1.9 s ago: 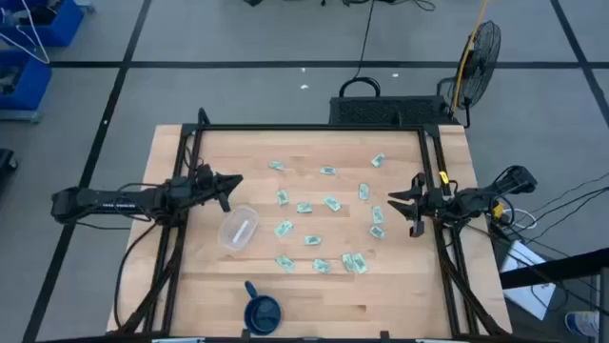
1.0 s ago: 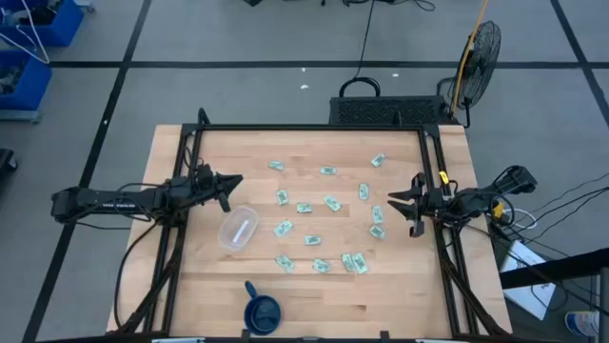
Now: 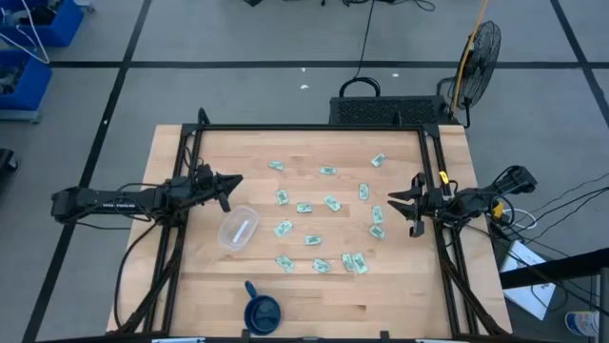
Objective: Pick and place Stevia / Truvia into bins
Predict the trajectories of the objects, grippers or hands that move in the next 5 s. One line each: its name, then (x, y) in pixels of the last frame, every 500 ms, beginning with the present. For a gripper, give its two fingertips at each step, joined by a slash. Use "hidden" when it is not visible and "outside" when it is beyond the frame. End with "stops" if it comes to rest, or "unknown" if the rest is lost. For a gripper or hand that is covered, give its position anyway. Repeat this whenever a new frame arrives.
green sweetener packet: (378, 160) (378, 160) (378, 160) (378, 160) (378, 160) hidden hidden hidden hidden (375, 162) (326, 183)
robot's left gripper: (243, 177)/(243, 178) (242, 176)/(243, 178) (245, 182)/(246, 184) (244, 187)/(244, 188) (239, 163)/(240, 164) (242, 134)/(243, 136) (250, 132)/(251, 134) stops
robot's right gripper: (388, 202)/(388, 196) (388, 202)/(388, 196) (389, 200)/(389, 195) (392, 184)/(394, 179) (408, 148)/(413, 144) (381, 152)/(385, 148) (381, 149)/(386, 147) (379, 154)/(387, 152) (381, 158)/(386, 156) (375, 162)/(375, 162) (339, 172)/(339, 172)

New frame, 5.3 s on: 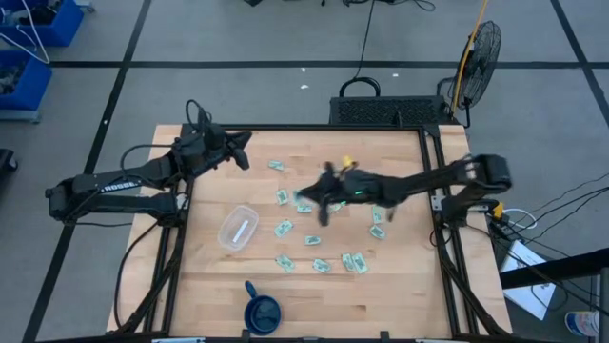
green sweetener packet: (297, 196) (271, 207) (245, 218) (248, 222) stops
robot's left gripper: (250, 131)/(252, 132) (251, 131)/(252, 133) (253, 134)/(254, 136) (251, 142)/(253, 144) (256, 160)/(257, 161) (273, 165)/(275, 165) (275, 166)/(276, 166) (268, 164)/(270, 164) stops
robot's right gripper: (298, 192)/(298, 192) (253, 216)/(253, 216) (248, 212)/(248, 210) (251, 219)/(251, 212) (303, 182)/(304, 176) (360, 170)/(362, 165) (366, 163)/(369, 158) (366, 161)/(369, 156) stops

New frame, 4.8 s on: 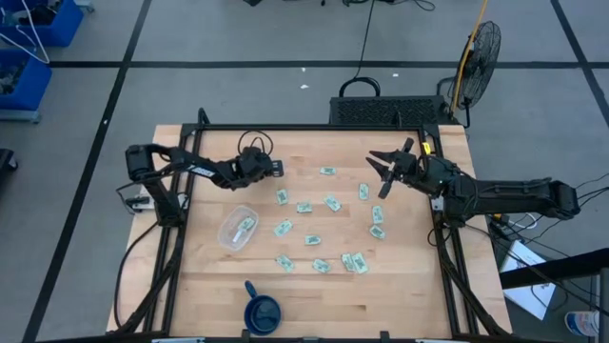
robot's left gripper: (270, 164)/(271, 164) (268, 164)/(269, 164) (274, 167)/(274, 167) (278, 165)/(279, 165) (269, 166)/(276, 169) (268, 164)/(272, 166) (275, 163)/(279, 164) (276, 164)/(282, 167) (280, 168)/(280, 168) (270, 190)/(270, 190) (244, 229)/(244, 230)

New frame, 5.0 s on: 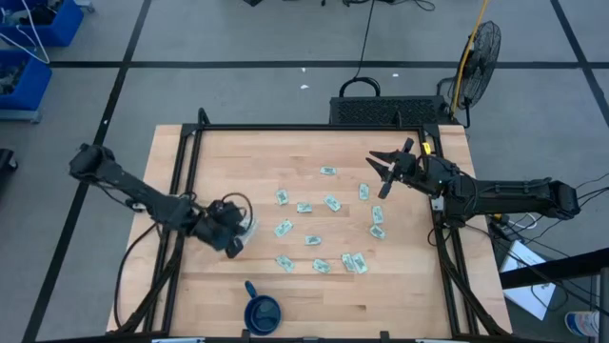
green sweetener packet: (364, 191) (364, 191) (364, 191) (364, 191) hidden (364, 191) (364, 192) (362, 194) (315, 201) (283, 212) (251, 222)
robot's left gripper: (244, 229)/(244, 230) (234, 238)/(234, 239) (232, 234)/(236, 239) (237, 227)/(241, 232) (254, 209)/(257, 215) (257, 206)/(259, 212) (257, 205)/(259, 212) (257, 203)/(259, 210) (249, 177)/(254, 183) (243, 161)/(249, 165) (247, 162)/(253, 167)
robot's right gripper: (367, 157)/(370, 152) (367, 157)/(370, 152) (367, 158)/(369, 154) (357, 171)/(360, 166) (357, 180)/(359, 176) (362, 187)/(365, 183) (364, 189)/(367, 186) (358, 188)/(358, 187) (315, 194)/(315, 194) (262, 210)/(262, 209) (245, 216)/(245, 216)

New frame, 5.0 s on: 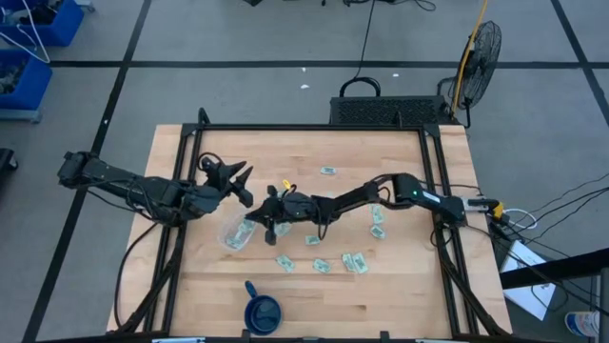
green sweetener packet: (327, 171) hidden hidden hidden hidden hidden (308, 188) (269, 216) (250, 217) (246, 219) (243, 220)
robot's left gripper: (247, 162)/(253, 167) (247, 162)/(253, 167) (247, 163)/(252, 167) (248, 165)/(254, 170) (247, 166)/(252, 172) (246, 166)/(252, 171) (246, 166)/(252, 171) (243, 157)/(250, 161) (244, 156)/(250, 161) (248, 162)/(253, 167) (259, 178)/(263, 183)
robot's right gripper: (245, 216)/(245, 215) (246, 211)/(247, 204) (278, 207)/(278, 200) (323, 186)/(324, 178) (329, 179)/(331, 172) (334, 179)/(335, 176) (314, 193)/(314, 193) (268, 219)/(268, 219) (249, 218)/(249, 217) (249, 229)/(249, 224) (288, 213)/(288, 210)

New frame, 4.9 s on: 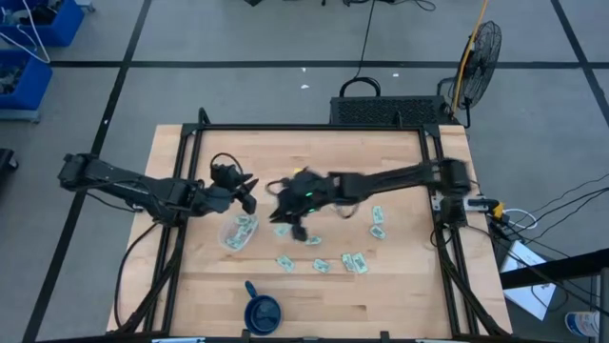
green sweetener packet: hidden hidden (283, 197) (283, 197) (282, 199) hidden hidden hidden (239, 236) stops
robot's left gripper: (254, 175)/(259, 179) (281, 184)/(285, 188) (280, 181)/(283, 186) (278, 188)/(281, 193) (280, 193)/(280, 193) (270, 205)/(270, 205) (235, 224)/(236, 226) (233, 229)/(235, 232) (257, 206)/(258, 209) (264, 199)/(265, 202) (264, 199)/(266, 202)
robot's right gripper: (271, 222)/(270, 219) (344, 183)/(345, 179) (366, 159)/(368, 155) (368, 146)/(370, 143) (360, 176)/(360, 172) (360, 186)/(360, 183) (361, 195)/(361, 191) (357, 202)/(357, 197) (367, 207)/(368, 199) (375, 212)/(376, 205) (367, 205)/(367, 205)

